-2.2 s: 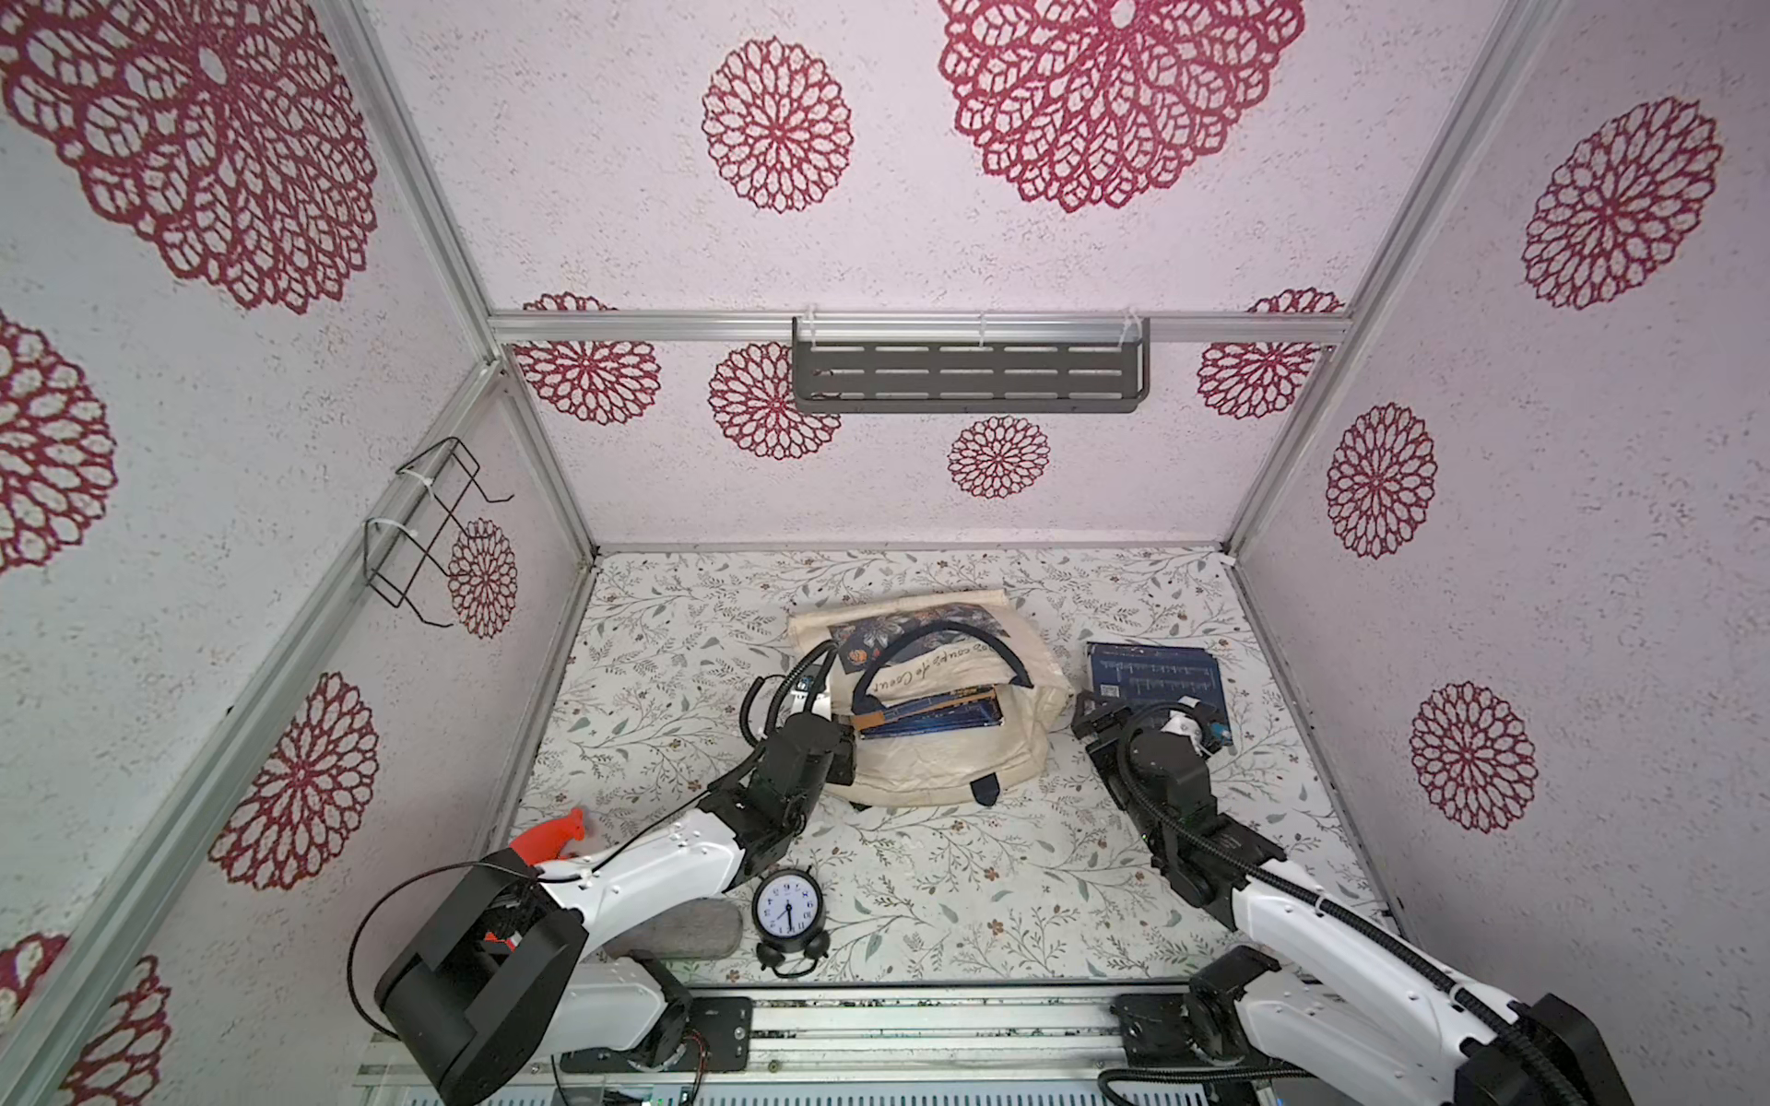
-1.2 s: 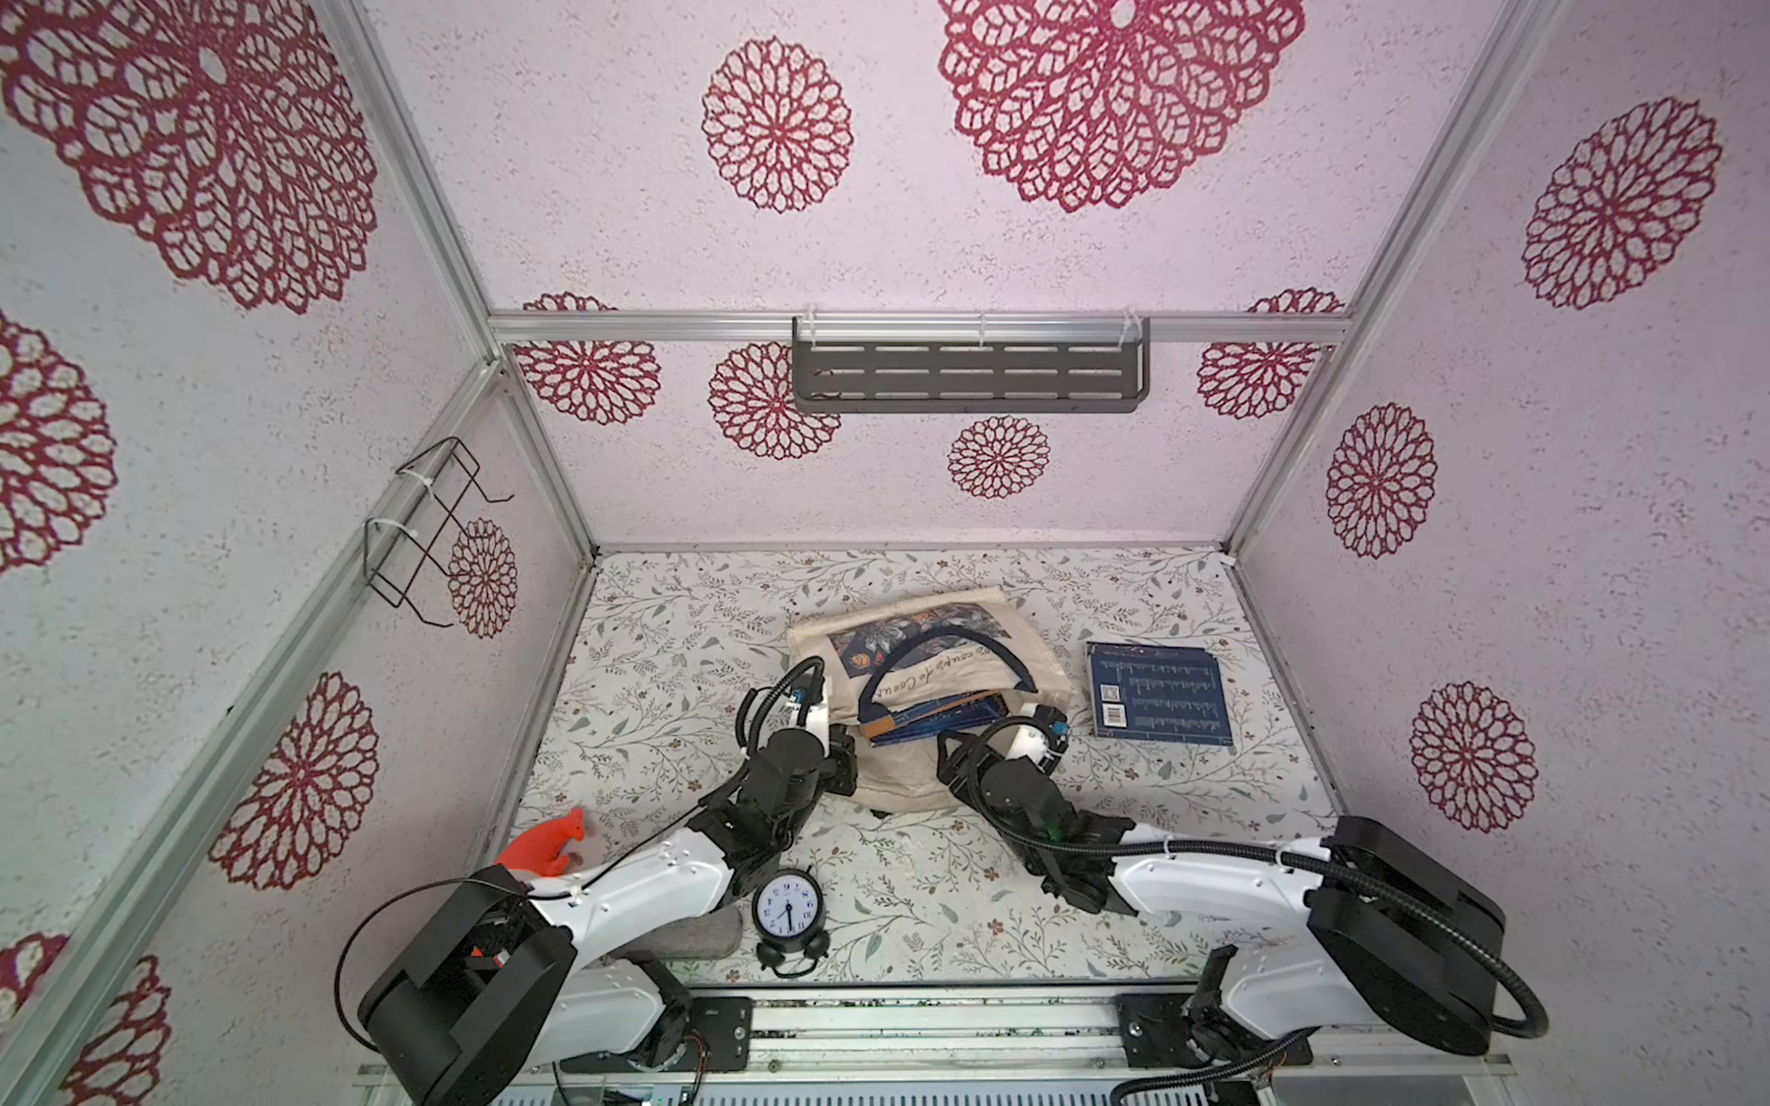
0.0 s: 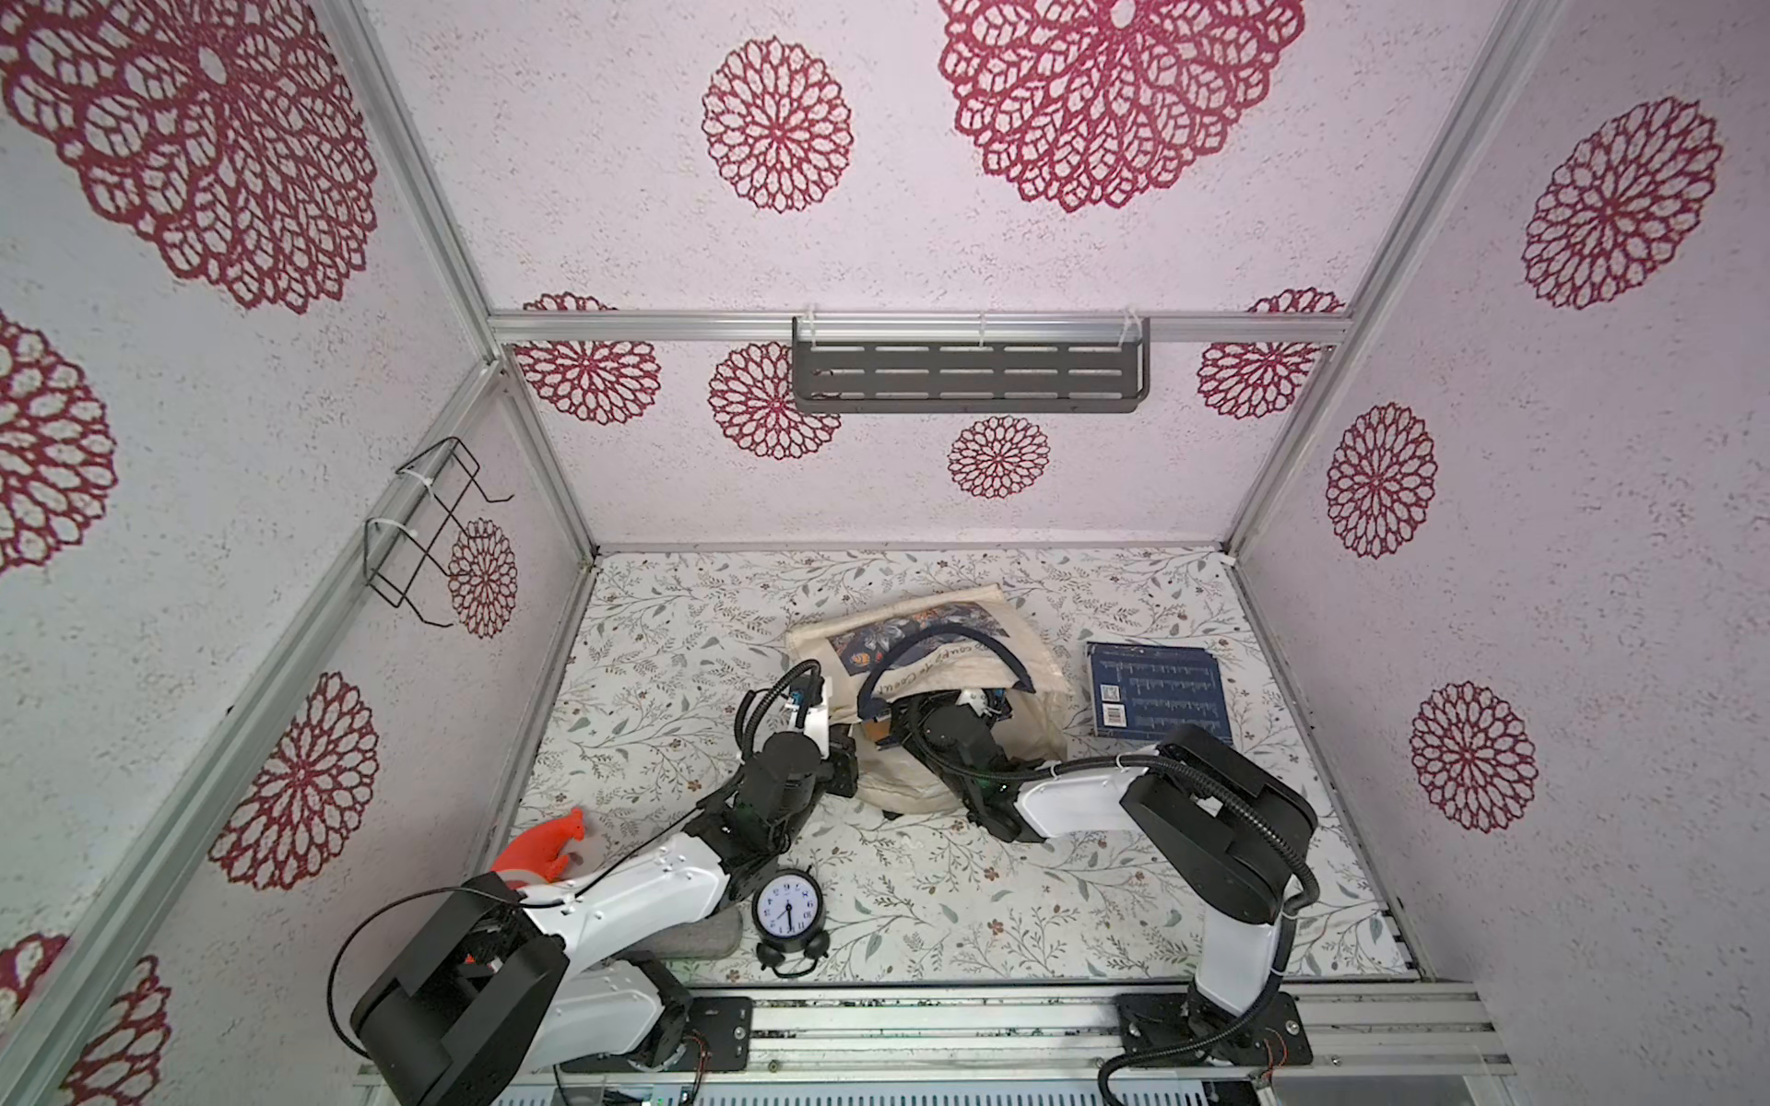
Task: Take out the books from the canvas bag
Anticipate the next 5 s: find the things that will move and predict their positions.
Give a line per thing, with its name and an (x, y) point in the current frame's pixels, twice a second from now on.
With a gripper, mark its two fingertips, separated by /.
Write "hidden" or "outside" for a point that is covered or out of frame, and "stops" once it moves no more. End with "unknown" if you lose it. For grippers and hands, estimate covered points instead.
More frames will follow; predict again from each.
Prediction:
robot's right gripper: (896, 699)/(922, 722) (897, 689)/(914, 706) (899, 675)/(913, 688) (896, 667)/(912, 681) (925, 677)/(935, 688) (935, 683)/(958, 705) (958, 678)/(978, 699) (925, 696)/(944, 715) (906, 702)/(923, 723) (893, 700)/(909, 721) (888, 701)/(898, 719)

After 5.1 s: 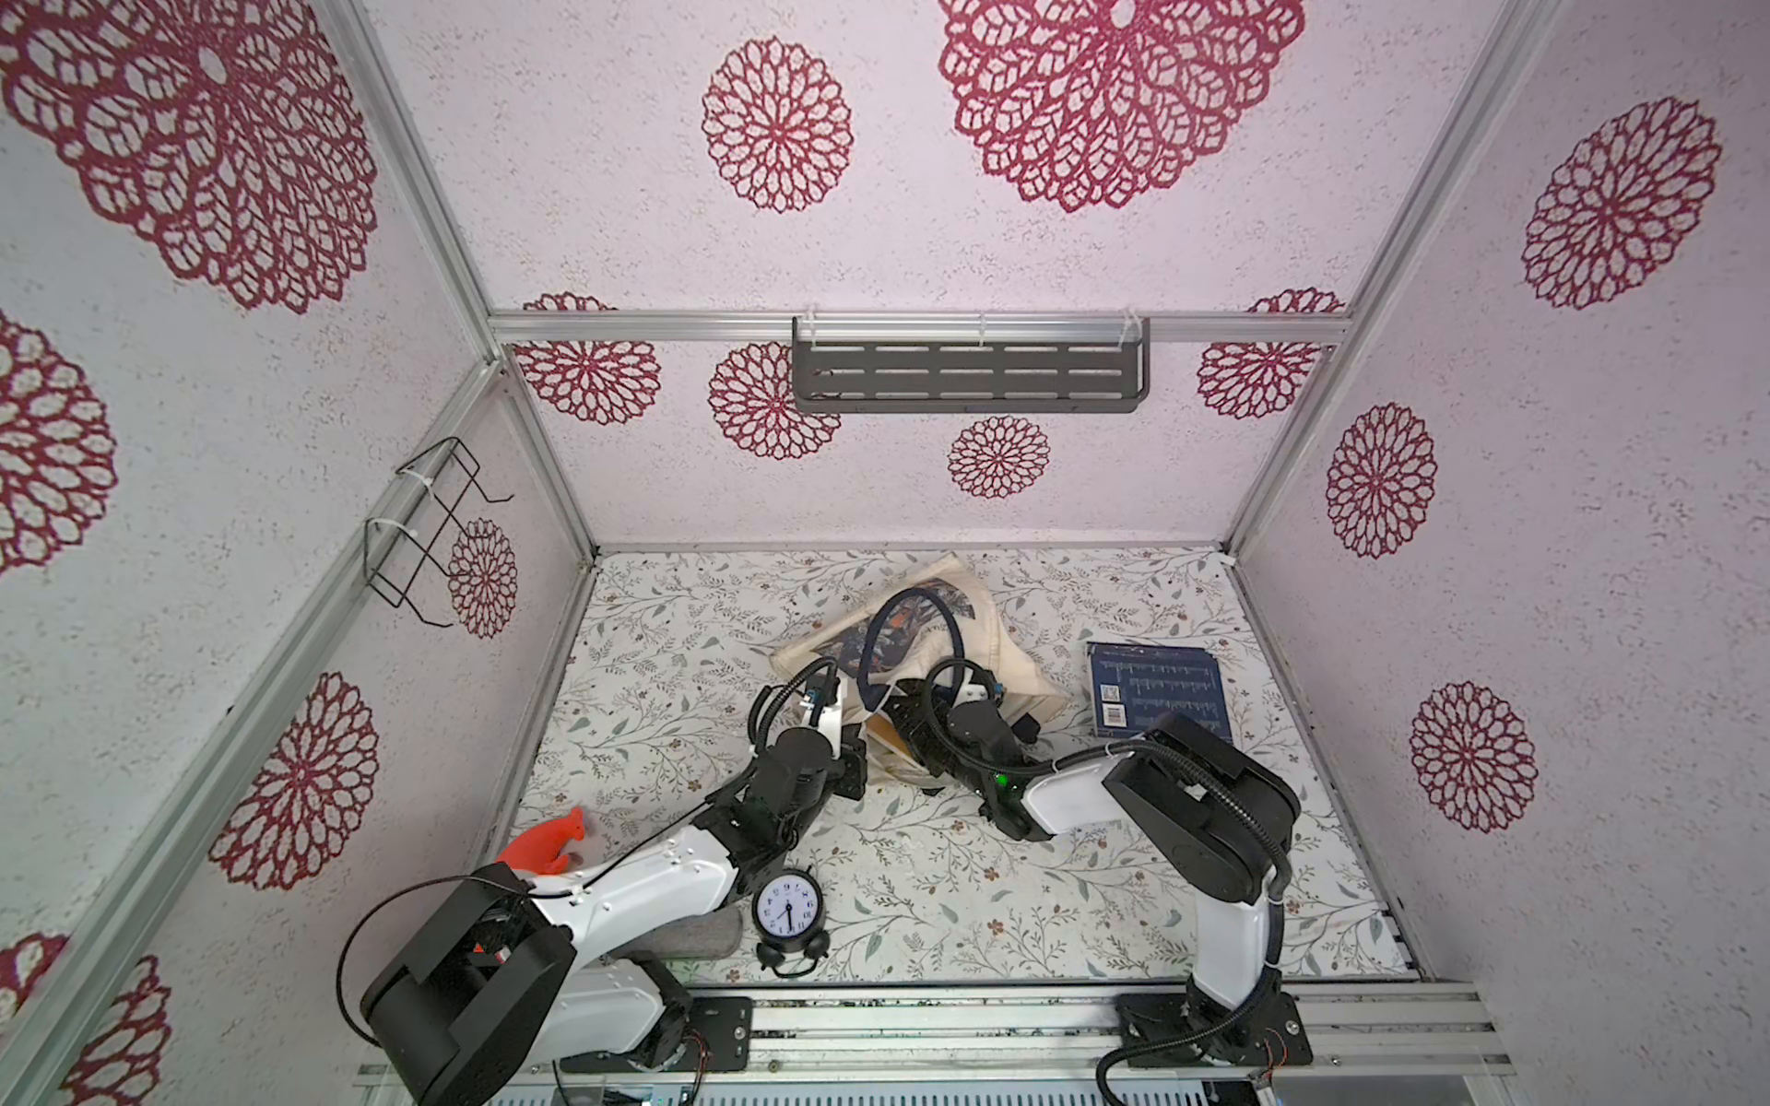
robot's right gripper: (889, 699)/(897, 712) (899, 706)/(904, 712) (924, 721)/(936, 734) (961, 701)/(974, 719) (973, 705)/(986, 724) (955, 709)/(970, 728) (928, 687)/(941, 703) (925, 677)/(936, 694) (919, 674)/(923, 679) (942, 686)/(946, 691) (945, 690)/(950, 693)

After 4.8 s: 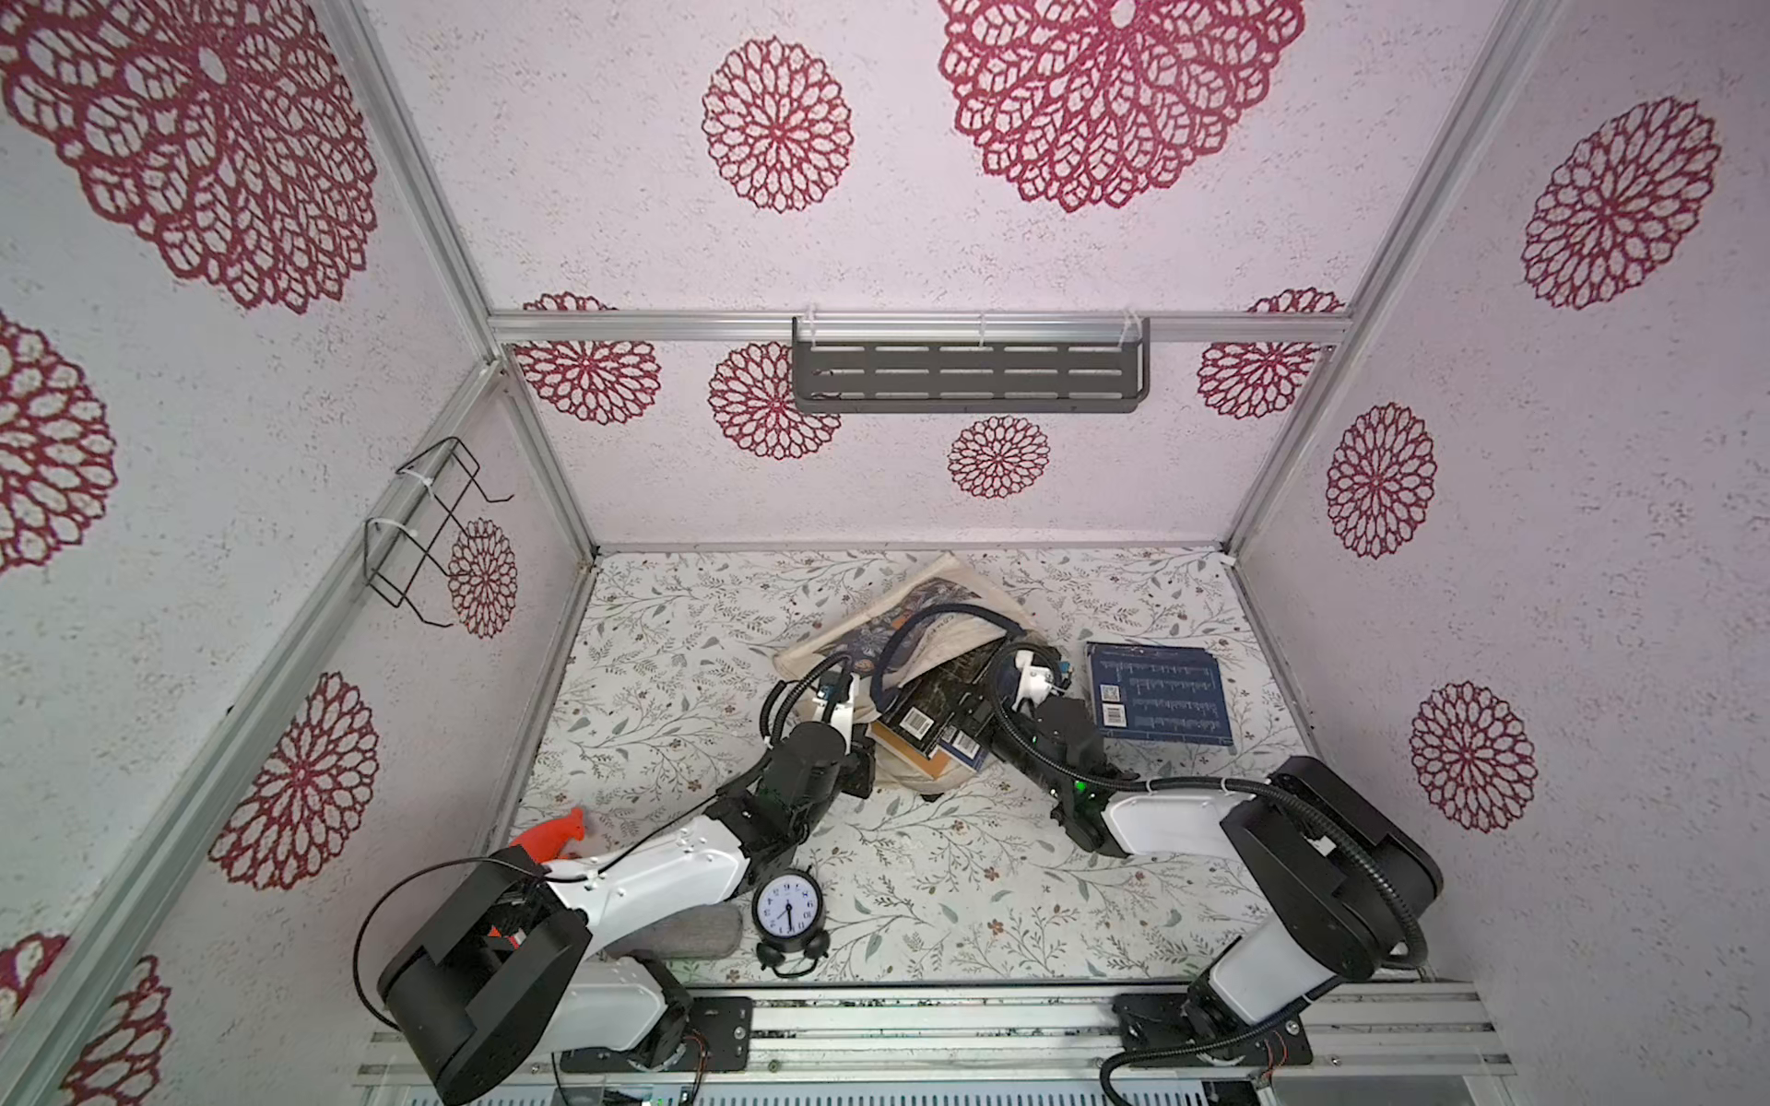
black book with gold text: (949, 680) (954, 688) (985, 675) (1116, 670) (1185, 712) (1182, 744) (1179, 776) stops
robot's right gripper: (947, 686)/(951, 689) (952, 704)/(956, 705) (989, 719)/(994, 716) (1113, 693)/(1119, 694) (1172, 751)/(1177, 758) (1166, 798)/(1170, 807) (1165, 805)/(1166, 814) (1172, 811)/(1172, 821) (1174, 811)/(1175, 821) (1169, 795)/(1170, 804) (1163, 769)/(1172, 822)

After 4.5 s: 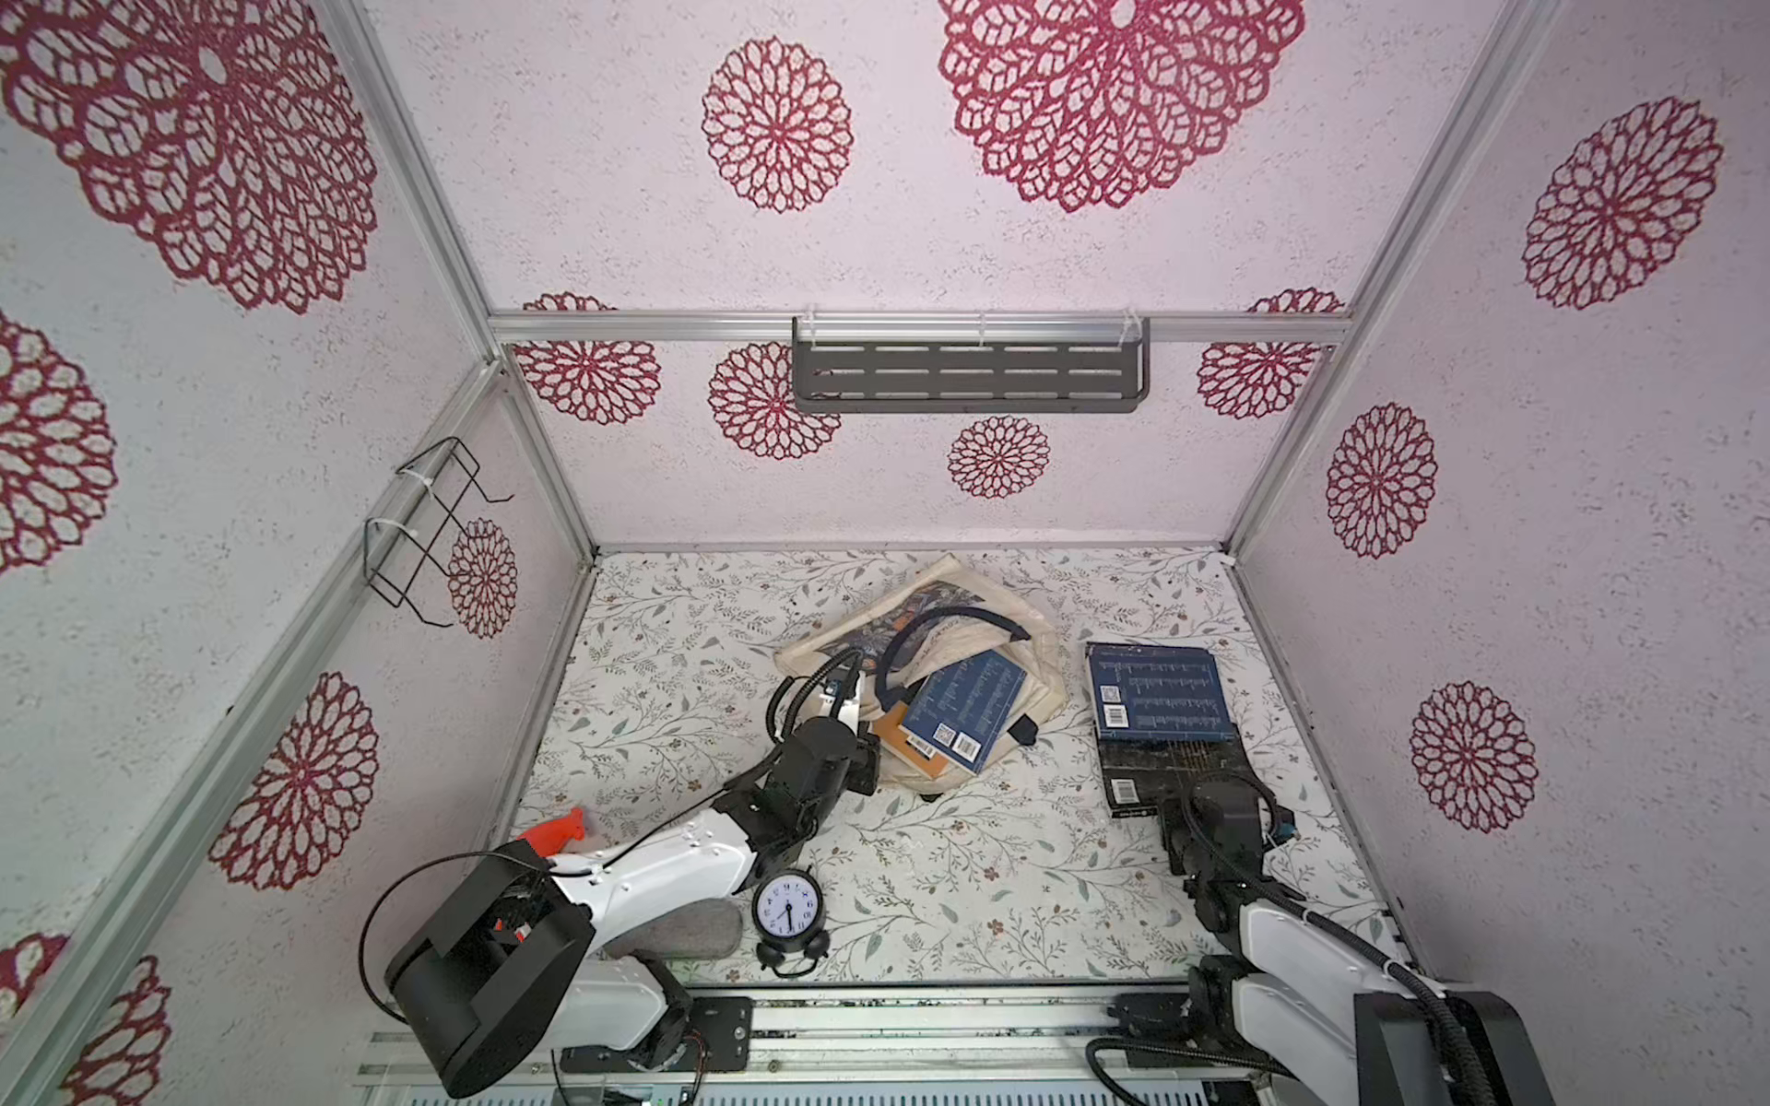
blue book with white labels: (965, 705) (965, 705) (965, 705) (965, 705) (965, 705) (964, 705) (960, 700) (957, 686) (954, 684) (959, 691) (1001, 691)
robot's right gripper: (1169, 795)/(1170, 804) (1163, 769)/(1172, 822) (1163, 741)/(1186, 802) (1058, 715)/(1094, 752) (991, 716)/(1027, 744) (971, 715)/(1001, 740) (967, 713)/(989, 734) (952, 684)/(970, 701) (939, 681)/(944, 686) (953, 699)/(955, 702) (996, 707)/(999, 710)

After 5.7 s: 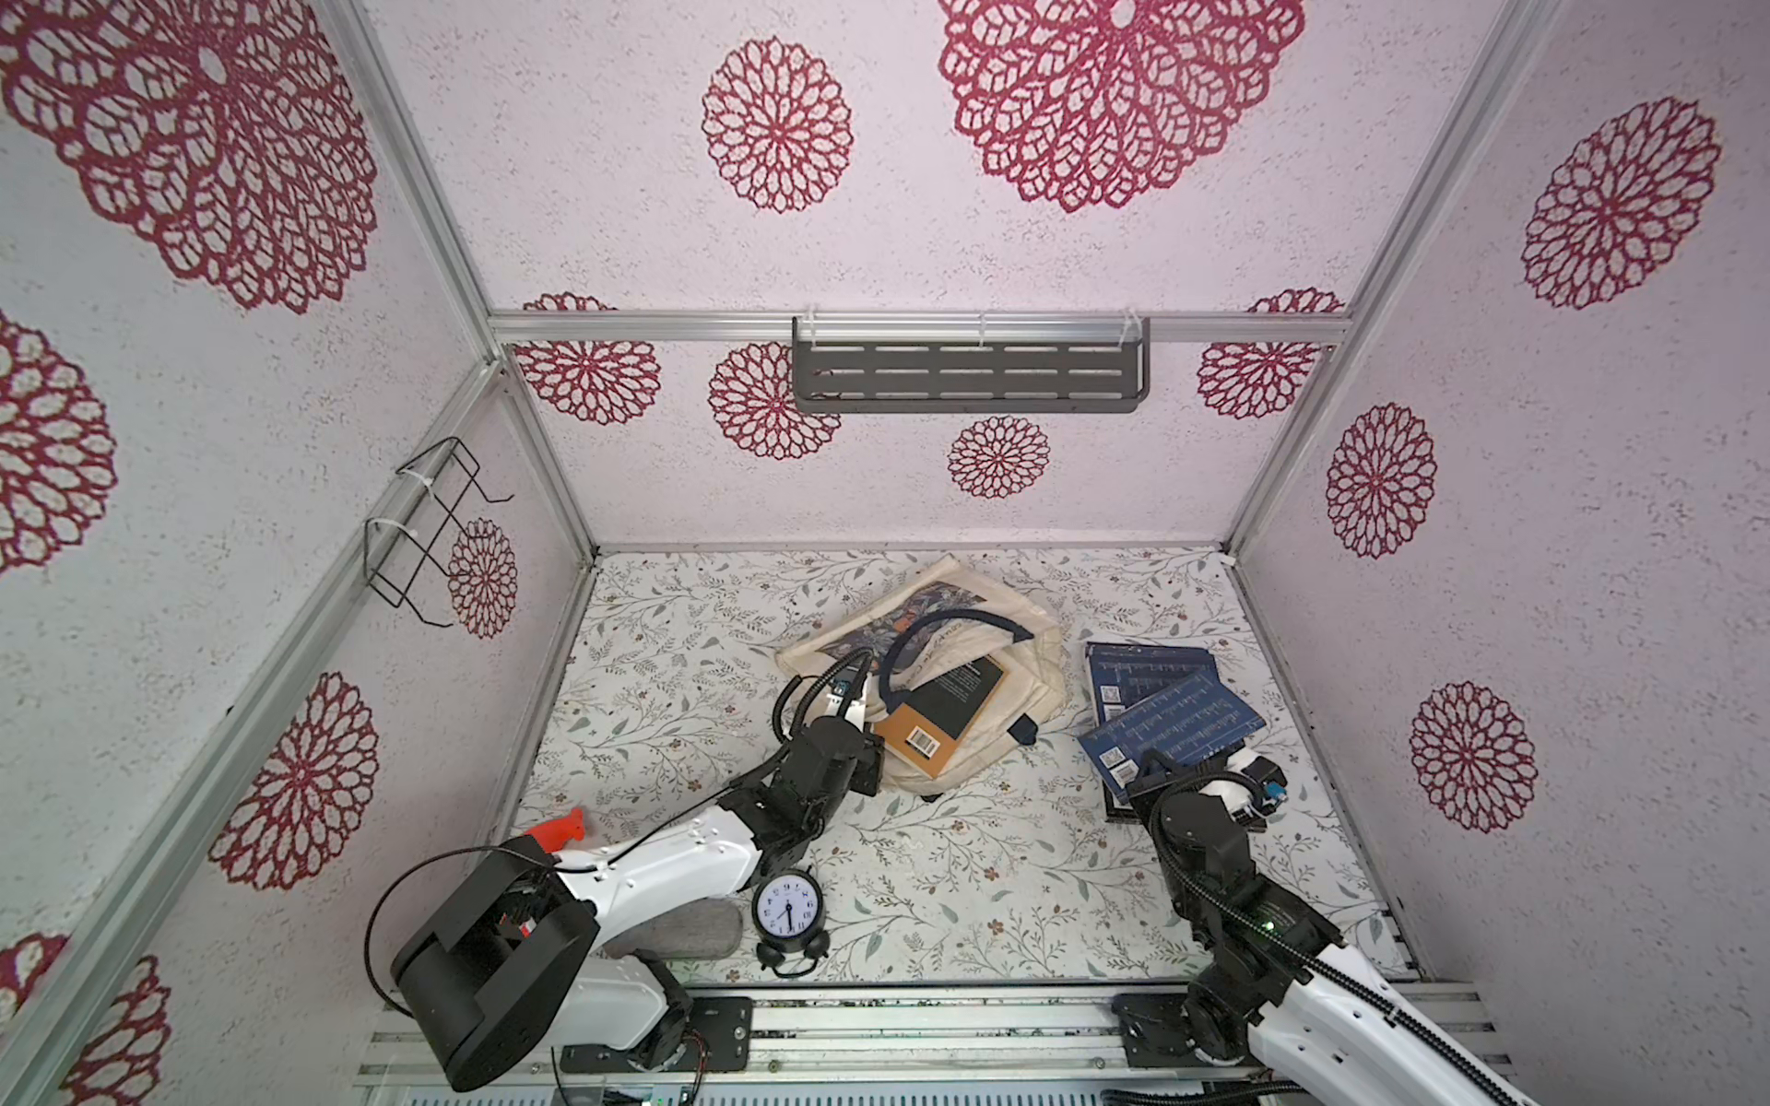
blue book with white labels: (1170, 735) (1176, 778) (1189, 786) (1183, 777) stops
robot's right gripper: (1146, 755)/(1150, 760) (1154, 795)/(1156, 802) (1170, 810)/(1171, 816) (1160, 795)/(1160, 802) (1155, 785)/(1155, 800) (1154, 773)/(1155, 815) (1152, 765)/(1153, 807) (1150, 758)/(1159, 826) (1091, 713)/(1123, 763) (993, 706)/(1024, 731) (957, 716)/(984, 739)

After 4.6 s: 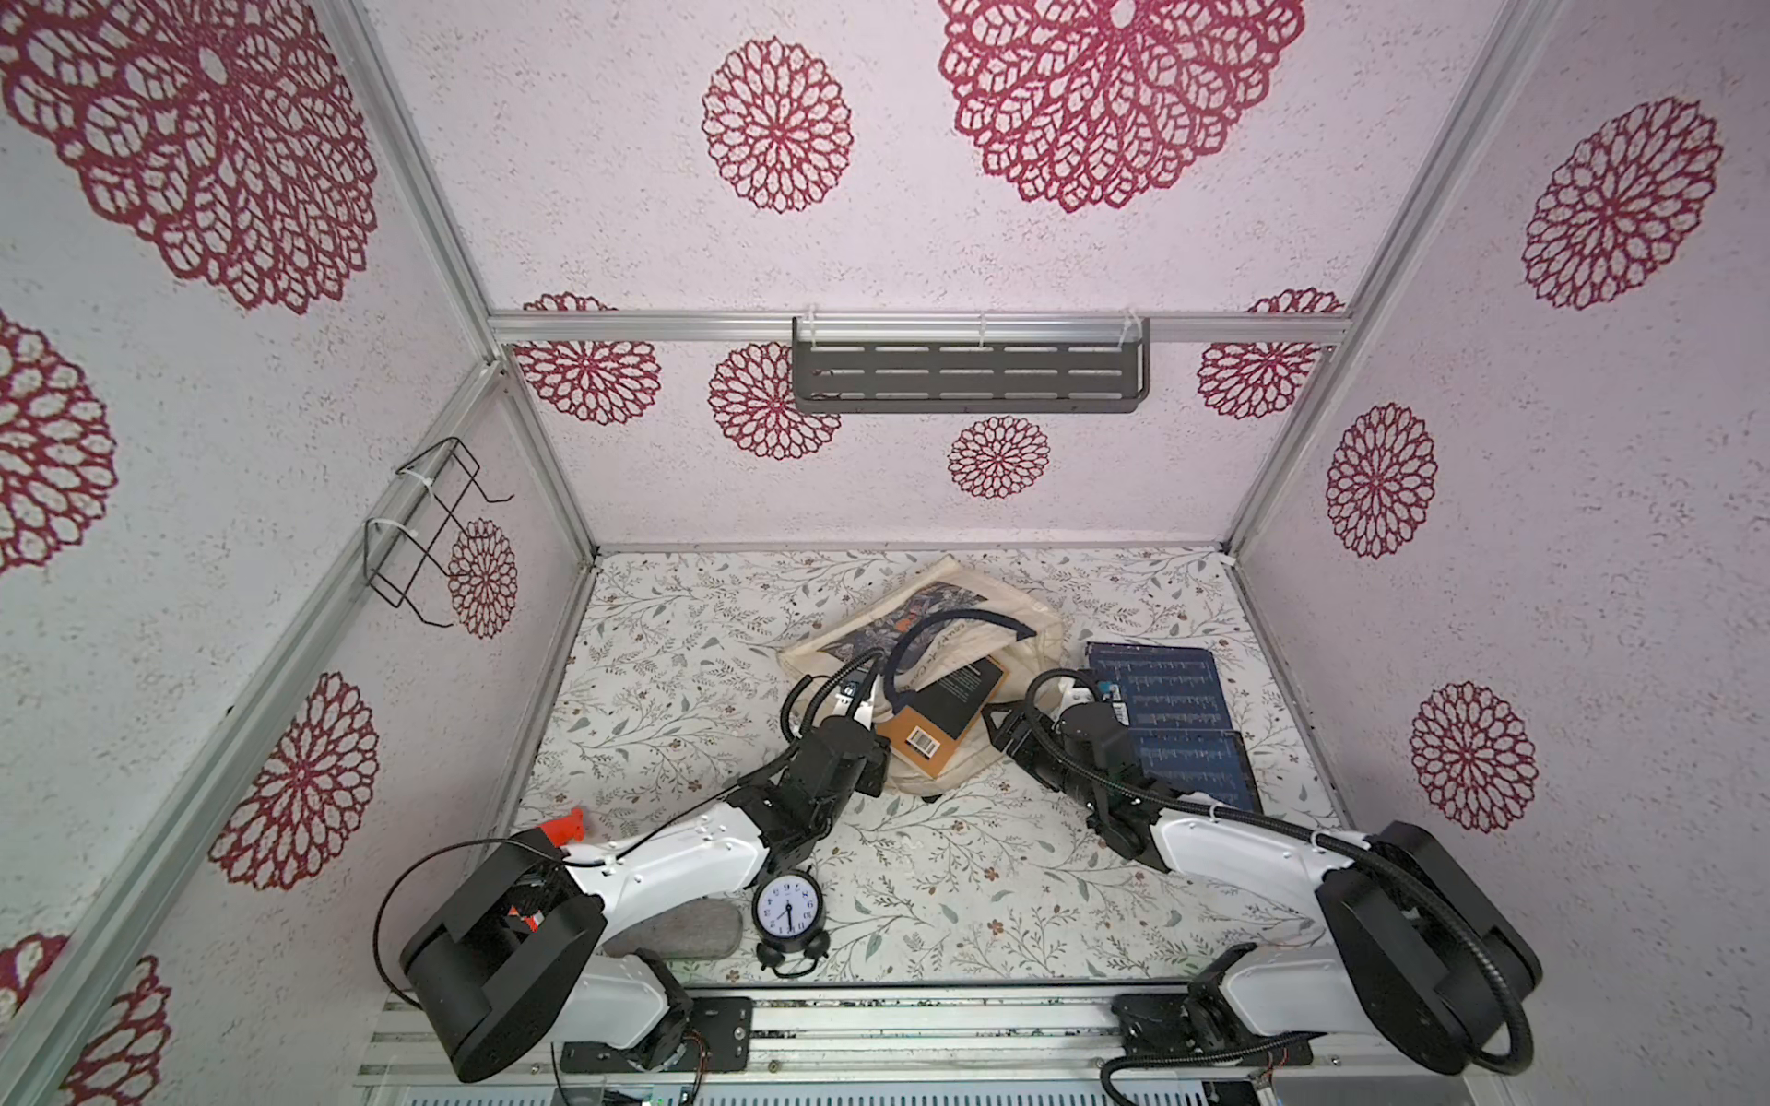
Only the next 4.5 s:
orange and black book: (938, 713) (938, 708) (938, 703) (937, 693) (935, 689) (946, 698) (994, 701) (1078, 701) (1160, 722) (1200, 748)
robot's right gripper: (984, 710)/(1014, 734) (954, 714)/(980, 737) (946, 707)/(962, 721) (938, 687)/(952, 700) (921, 691)/(927, 697) (945, 708)/(950, 712) (995, 715)/(1000, 718) (1072, 726)/(1078, 730) (1172, 739)/(1177, 746) (1180, 766)/(1182, 774)

